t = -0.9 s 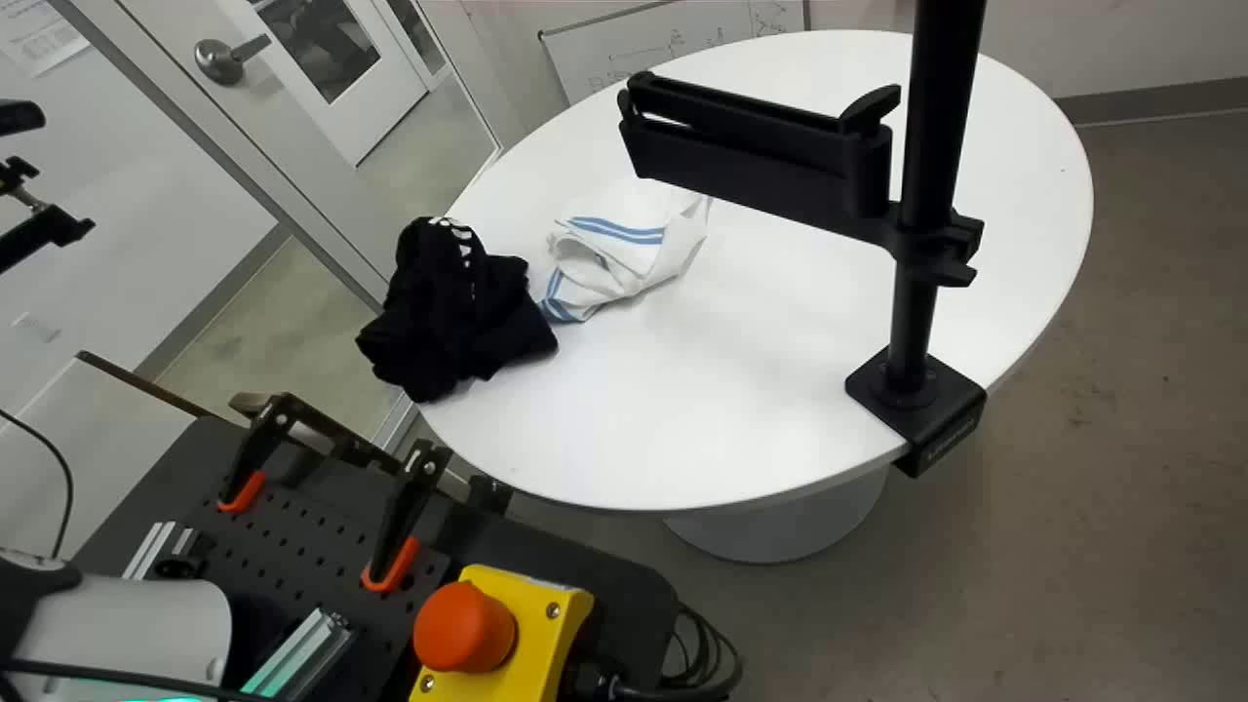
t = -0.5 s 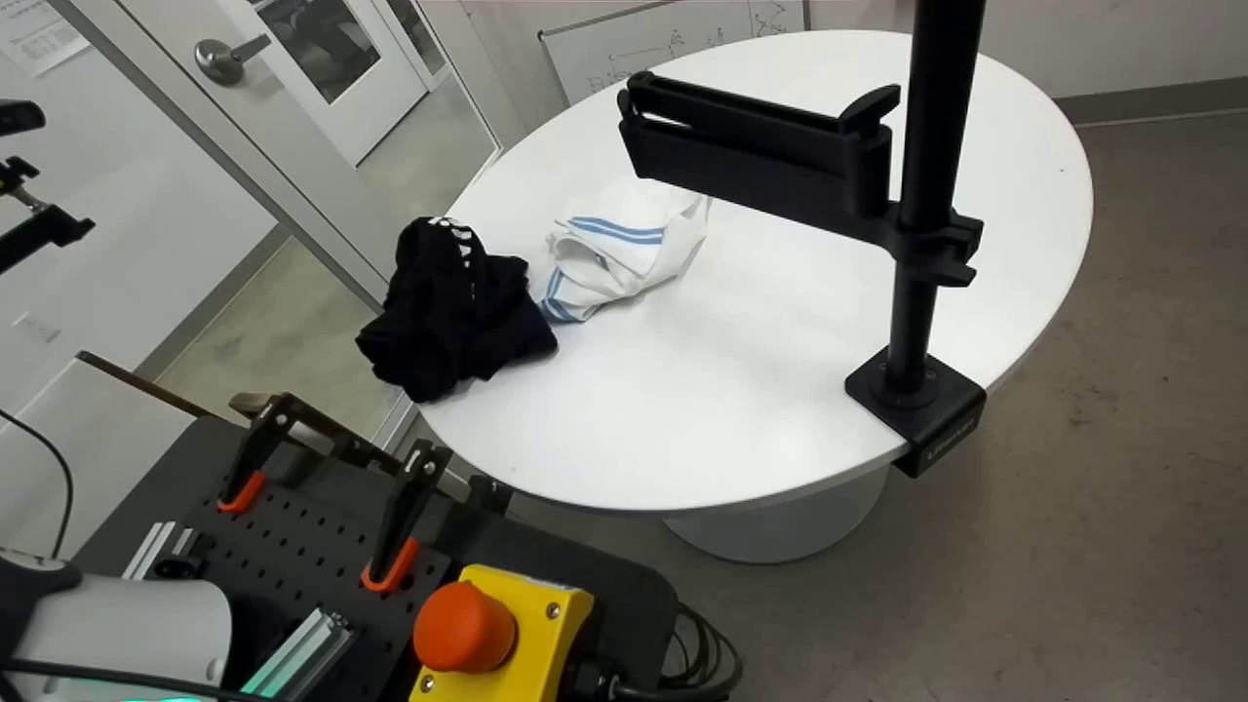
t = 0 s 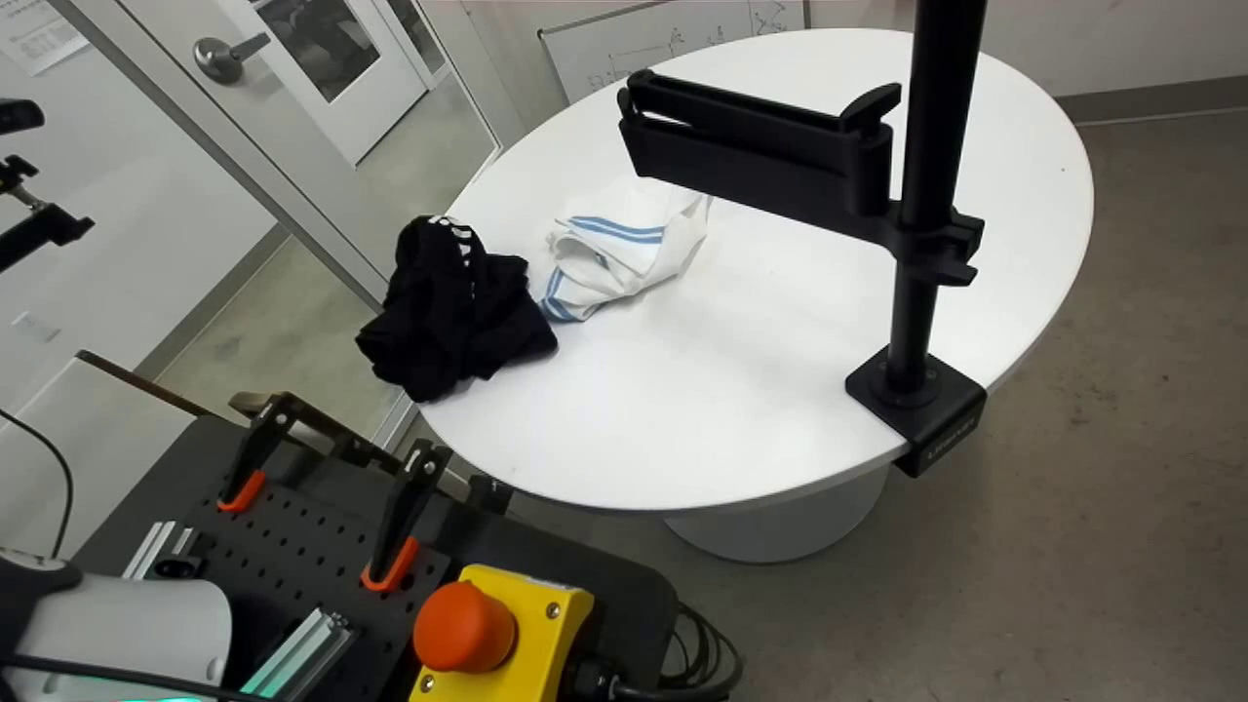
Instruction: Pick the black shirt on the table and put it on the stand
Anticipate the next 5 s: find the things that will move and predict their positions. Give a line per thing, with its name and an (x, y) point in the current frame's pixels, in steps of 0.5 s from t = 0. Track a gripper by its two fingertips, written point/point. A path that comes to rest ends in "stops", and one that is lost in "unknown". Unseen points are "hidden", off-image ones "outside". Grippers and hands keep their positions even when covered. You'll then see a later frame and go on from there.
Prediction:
black shirt: (452, 314) (452, 314) (452, 314) (452, 314) (452, 314) (452, 314) (453, 314) (455, 316) (456, 314) (455, 275) (431, 213)
gripper: outside outside/(182, 22) (335, 107)/(253, 154) (387, 199)/(316, 239) (435, 228)/(374, 266) (455, 243)/(398, 278) (460, 263)/(408, 294) (459, 282)/(436, 296) (458, 279)/(454, 281) (435, 215)/(430, 217) (366, 114)/(361, 117)

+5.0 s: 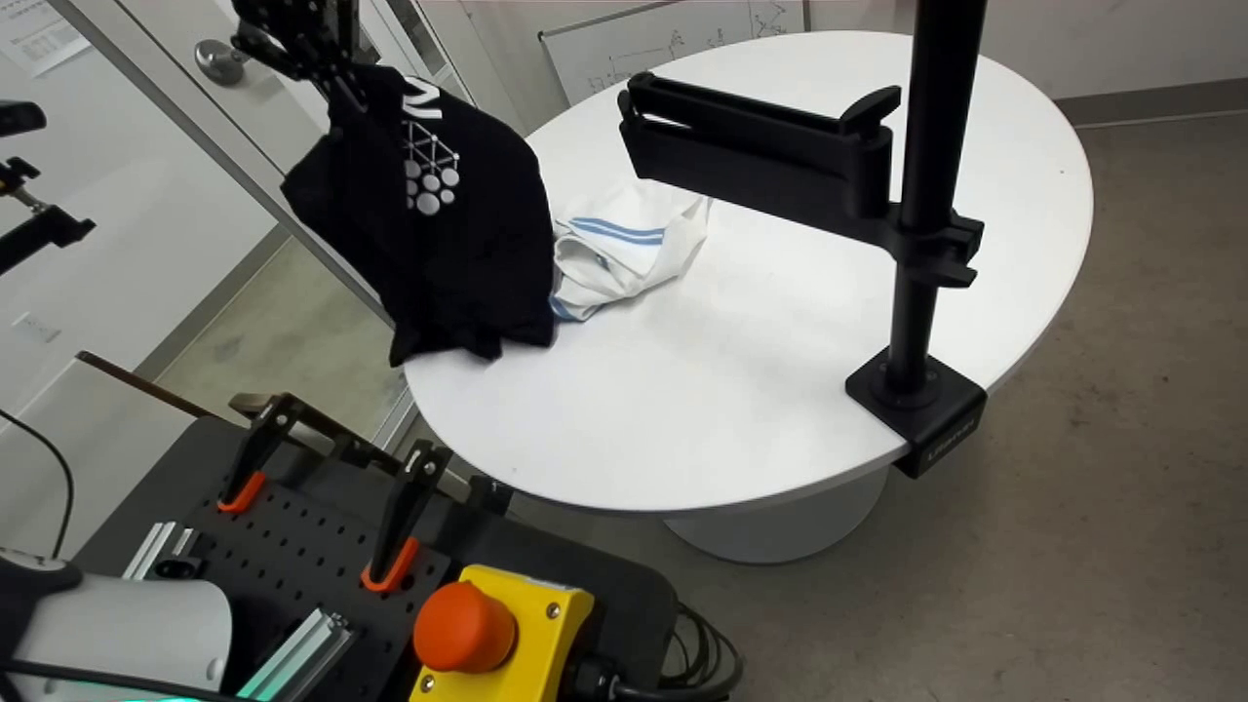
black shirt: (431, 213) (414, 125) (403, 49) (423, 55) (451, 70) (506, 117) (585, 137) (674, 120) (717, 96) (745, 97) (753, 134)
gripper: (366, 114)/(361, 117) outside outside outside outside outside outside outside outside outside outside

